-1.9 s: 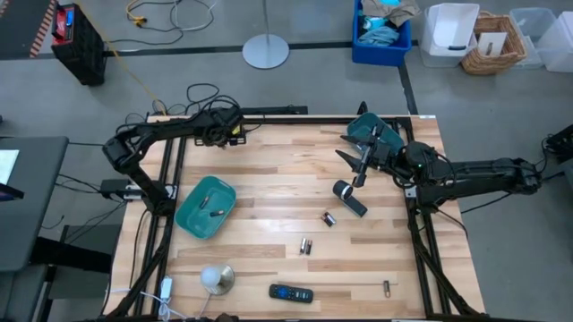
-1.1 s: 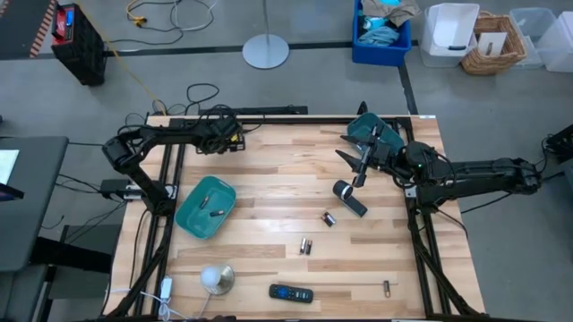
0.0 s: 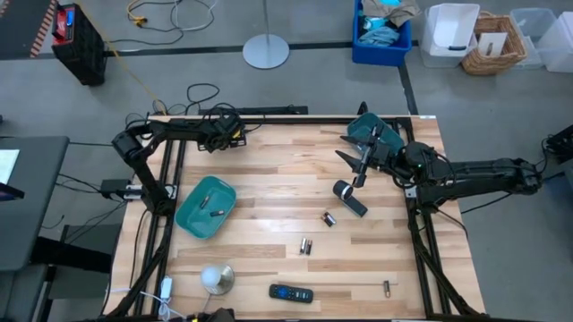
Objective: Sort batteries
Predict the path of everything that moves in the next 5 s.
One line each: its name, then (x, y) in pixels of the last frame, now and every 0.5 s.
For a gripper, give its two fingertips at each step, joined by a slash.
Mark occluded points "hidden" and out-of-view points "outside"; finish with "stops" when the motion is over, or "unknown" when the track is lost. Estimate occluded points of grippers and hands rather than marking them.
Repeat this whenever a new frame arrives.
robot's left gripper: (218, 147)/(227, 146) (219, 147)/(226, 147) (220, 148)/(226, 147) (222, 149)/(227, 148) (225, 150)/(228, 150) (227, 145)/(229, 145) (228, 155)/(230, 156) (215, 191)/(217, 193) (209, 205)/(213, 210) (240, 189)/(244, 198) (276, 196)/(278, 205)
robot's right gripper: (335, 151)/(341, 137) (335, 151)/(341, 137) (335, 151)/(341, 137) (335, 151)/(341, 137) (335, 151)/(341, 137) (335, 151)/(341, 137) (335, 149)/(340, 135) (336, 144)/(342, 131) (329, 151)/(334, 137) (323, 198)/(325, 184) (342, 246)/(345, 232)

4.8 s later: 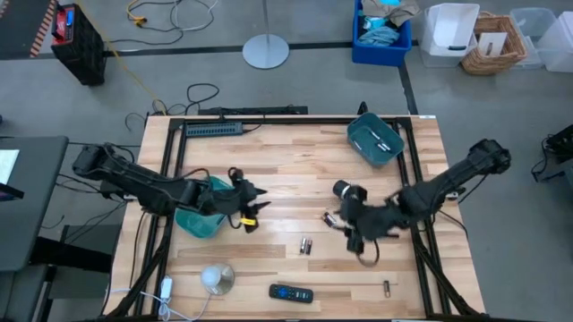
black and copper battery: (387, 288) hidden hidden hidden hidden hidden hidden hidden hidden hidden (243, 208)
robot's left gripper: (267, 193)/(270, 202) (283, 198)/(286, 208) (277, 188)/(278, 199) (269, 181)/(271, 191) (267, 182)/(270, 192) (267, 182)/(269, 192) (267, 182)/(269, 192) (267, 182)/(269, 192) (272, 188)/(274, 199) (254, 180)/(255, 190) (222, 172)/(223, 183)
robot's right gripper: (332, 228)/(333, 213) (361, 259)/(368, 248) (384, 281)/(394, 274) (381, 291)/(392, 283) (382, 294)/(391, 287) (383, 293)/(389, 289) (384, 290)/(386, 289) (378, 283)/(380, 281) (340, 266)/(341, 264) (288, 243)/(289, 241) (244, 209)/(244, 207)

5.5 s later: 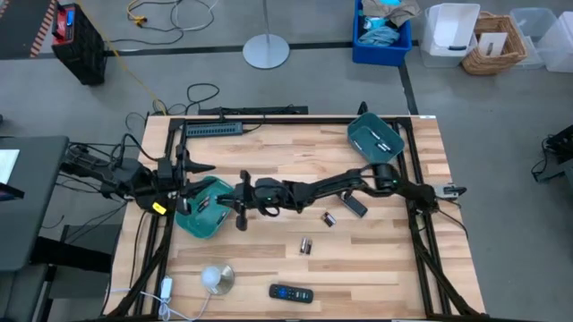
black and copper battery: (216, 199) (205, 208) (203, 211) (203, 211) (203, 211) hidden hidden hidden hidden hidden hidden
robot's left gripper: (215, 168)/(216, 180) (216, 169)/(217, 180) (222, 174)/(223, 185) (258, 194)/(259, 205) (286, 211)/(288, 220) (295, 226)/(300, 234) (296, 234)/(301, 242) (297, 239)/(303, 246) (296, 238)/(302, 246) (297, 240)/(304, 250) (295, 240)/(302, 251)
robot's right gripper: (218, 203)/(218, 200) (211, 210)/(213, 198) (240, 192)/(243, 180) (299, 180)/(304, 170) (327, 169)/(333, 159) (333, 169)/(339, 158) (333, 172)/(338, 160) (334, 179)/(339, 167) stops

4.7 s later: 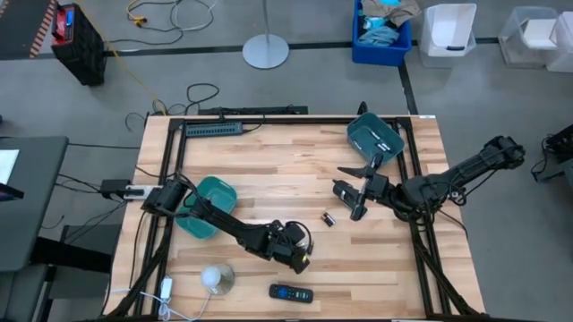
silver battery: (303, 246) (302, 245) hidden hidden hidden (340, 160) (350, 143) (360, 128) (362, 125) (359, 123) (357, 123)
robot's left gripper: (297, 240)/(304, 250) (291, 239)/(297, 248) (289, 237)/(291, 240) (299, 219)/(300, 222) (324, 191)/(325, 194) (338, 158)/(339, 160) (357, 141)/(358, 143) (356, 125)/(358, 126) stops
robot's right gripper: (333, 180)/(338, 168) (333, 180)/(338, 168) (333, 180)/(338, 168) (333, 180)/(338, 168) (336, 184)/(340, 171) (342, 188)/(347, 174) (341, 183)/(347, 169) (341, 182)/(346, 169) (340, 177)/(346, 164) stops

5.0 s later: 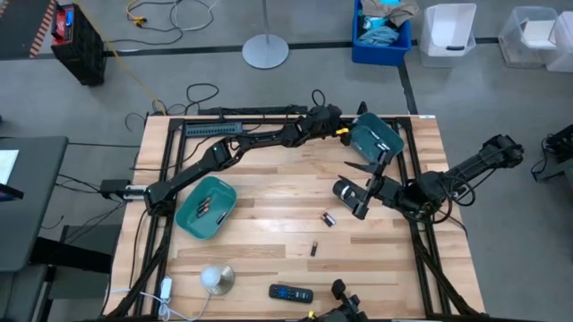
silver battery: (357, 123) (357, 123) (360, 129) (366, 143) (365, 145) (361, 147) stops
robot's left gripper: (354, 121)/(356, 123) (354, 122)/(356, 123) (353, 121)/(356, 124) (358, 119)/(361, 123) (361, 135)/(361, 135) (321, 170)/(321, 170) (279, 193)/(279, 193) (260, 187)/(260, 187) stops
robot's right gripper: (340, 175)/(346, 162) (340, 175)/(346, 162) (339, 175)/(346, 162) (339, 181)/(345, 168) (343, 187)/(348, 176) (343, 191)/(347, 181) (316, 206)/(318, 195) (304, 246)/(302, 233) (318, 255)/(313, 243) (322, 239)/(319, 228) (322, 231)/(321, 219)

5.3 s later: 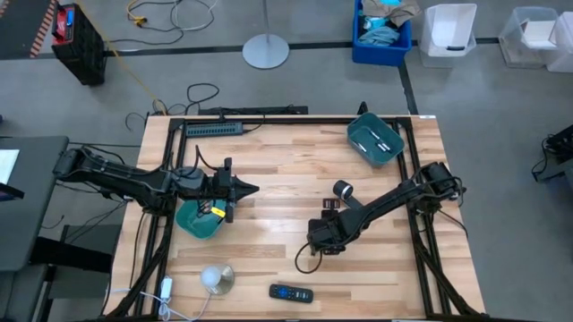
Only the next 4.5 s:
robot's right gripper: (323, 229)/(324, 217) (323, 222)/(325, 211) (335, 221)/(340, 210) (339, 219)/(345, 209) (339, 218)/(344, 209) (336, 222)/(341, 212) (334, 220)/(339, 212) (332, 221)/(334, 218) (327, 225)/(328, 223) (310, 229)/(311, 226)

